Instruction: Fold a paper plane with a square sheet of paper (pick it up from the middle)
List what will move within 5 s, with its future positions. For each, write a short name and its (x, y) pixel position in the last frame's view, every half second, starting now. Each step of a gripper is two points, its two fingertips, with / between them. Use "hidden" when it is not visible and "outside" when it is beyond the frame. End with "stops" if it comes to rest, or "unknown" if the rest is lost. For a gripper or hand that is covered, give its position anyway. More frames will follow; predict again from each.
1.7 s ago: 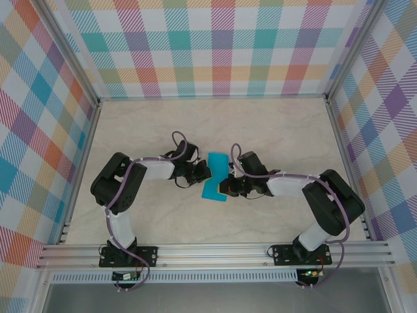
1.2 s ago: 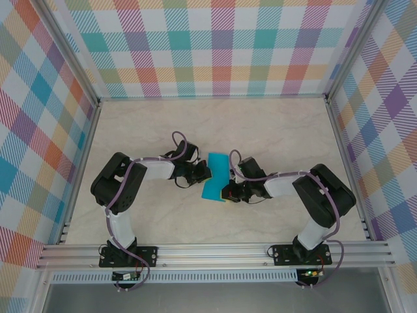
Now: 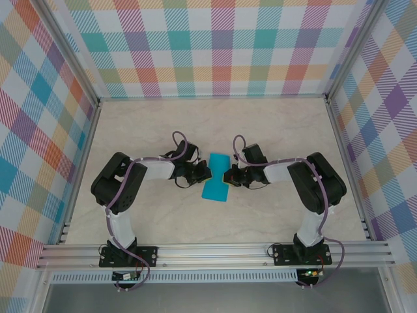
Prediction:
robot's right gripper: (223, 181)/(223, 181) (223, 170)/(223, 170) (225, 173)/(225, 173) (224, 164)/(224, 164) (225, 167)/(226, 167) (225, 158)/(225, 159) (227, 164)/(228, 164) (229, 158)/(229, 158) stops

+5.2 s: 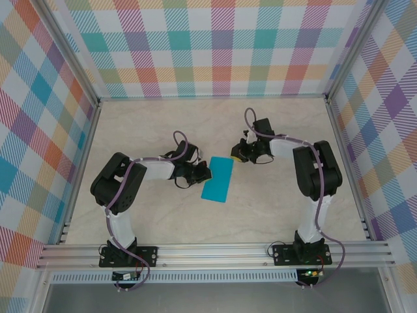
robot's left gripper: (211, 178)/(211, 178) (211, 179)/(211, 179) (211, 179)/(211, 179) (211, 179)/(211, 179) (211, 179)/(211, 179) (209, 181)/(209, 181) (191, 170)/(198, 166) (193, 179)/(200, 173) (196, 181)/(203, 175) (201, 180)/(209, 174) (203, 180)/(211, 175)
robot's right gripper: (230, 156)/(231, 156) (222, 182)/(223, 182) (220, 199)/(220, 200) (229, 159)/(230, 160) (227, 161)/(228, 162) (225, 163)/(227, 164) (227, 162)/(231, 164) (219, 181)/(225, 184) (221, 184)/(226, 187) stops

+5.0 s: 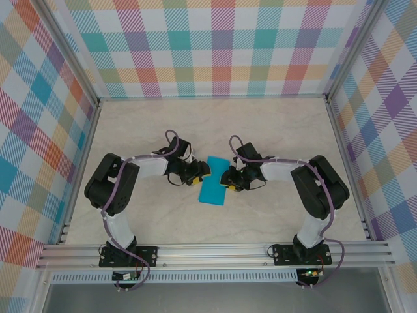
robot's left gripper: (203, 180)/(211, 175) (204, 179)/(210, 175) (205, 178)/(211, 174) (205, 177)/(211, 171) (208, 174)/(214, 168) (213, 164)/(219, 158) (213, 162)/(220, 156) (217, 165)/(222, 158) (211, 173)/(216, 168) (208, 179)/(210, 178) (208, 178)/(211, 175)
robot's right gripper: (221, 185)/(226, 187) (221, 185)/(226, 187) (221, 184)/(226, 187) (221, 184)/(226, 187) (221, 184)/(226, 187) (221, 184)/(226, 187) (221, 184)/(226, 187) (221, 184)/(226, 187) (220, 184)/(226, 187) (220, 183)/(226, 187) (222, 177)/(233, 181)

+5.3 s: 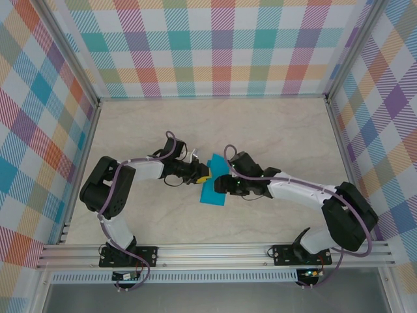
robot's left gripper: (210, 178)/(212, 177) (210, 178)/(211, 177) (210, 178)/(211, 177) (210, 179)/(211, 178) (210, 178)/(211, 177) (210, 178)/(211, 177) (197, 174)/(204, 169) (183, 180)/(190, 175) (184, 184)/(188, 181) (188, 188)/(190, 186) (197, 194)/(199, 193)
robot's right gripper: (216, 188)/(228, 189) (197, 199)/(211, 193) (203, 199)/(215, 194) (208, 197)/(216, 193) (208, 195)/(217, 192) (212, 193)/(212, 193) (213, 194)/(213, 194) (212, 187)/(212, 187) (214, 189)/(214, 189) (216, 192)/(216, 192) (218, 192)/(218, 192)

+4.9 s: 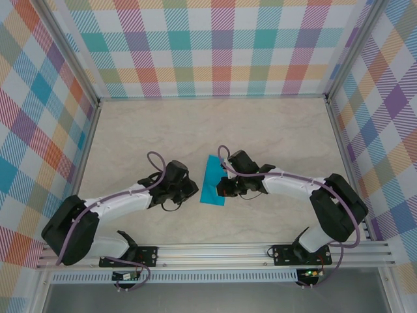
robot's left gripper: (194, 191)/(196, 190) (205, 197)/(207, 196) stops
robot's right gripper: (218, 192)/(218, 192) (220, 191)/(220, 191) (225, 189)/(225, 189) (225, 186)/(225, 186) stops

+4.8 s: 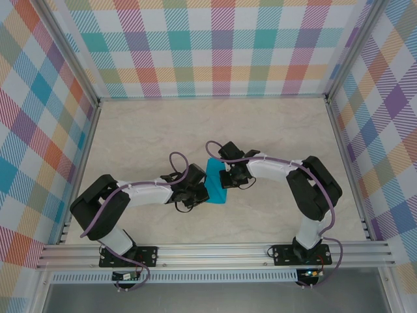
robot's left gripper: (204, 199)/(206, 199) (204, 199)/(206, 199) (202, 196)/(205, 194) (211, 182)/(211, 182) (213, 178)/(213, 178) (216, 177)/(216, 177) (212, 182)/(212, 182) (207, 196)/(207, 196) stops

